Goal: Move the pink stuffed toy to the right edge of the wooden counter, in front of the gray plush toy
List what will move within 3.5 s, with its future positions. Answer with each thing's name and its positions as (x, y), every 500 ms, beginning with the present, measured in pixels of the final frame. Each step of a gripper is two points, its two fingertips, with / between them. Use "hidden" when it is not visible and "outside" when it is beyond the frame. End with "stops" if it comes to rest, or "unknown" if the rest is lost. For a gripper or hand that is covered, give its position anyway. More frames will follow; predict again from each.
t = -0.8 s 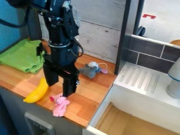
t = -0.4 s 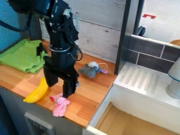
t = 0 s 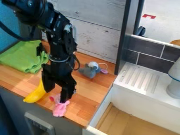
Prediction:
pink stuffed toy: (60, 105) (61, 97) (62, 90) (84, 87) (98, 86) (98, 89) (99, 92) (99, 94)
black robot gripper: (49, 91)/(63, 102) (54, 87)/(66, 97) (60, 82)/(69, 91) (81, 80)/(90, 88) (89, 75)/(100, 83) (78, 67)/(91, 74) (66, 59)/(83, 66) (57, 52)/(77, 60)

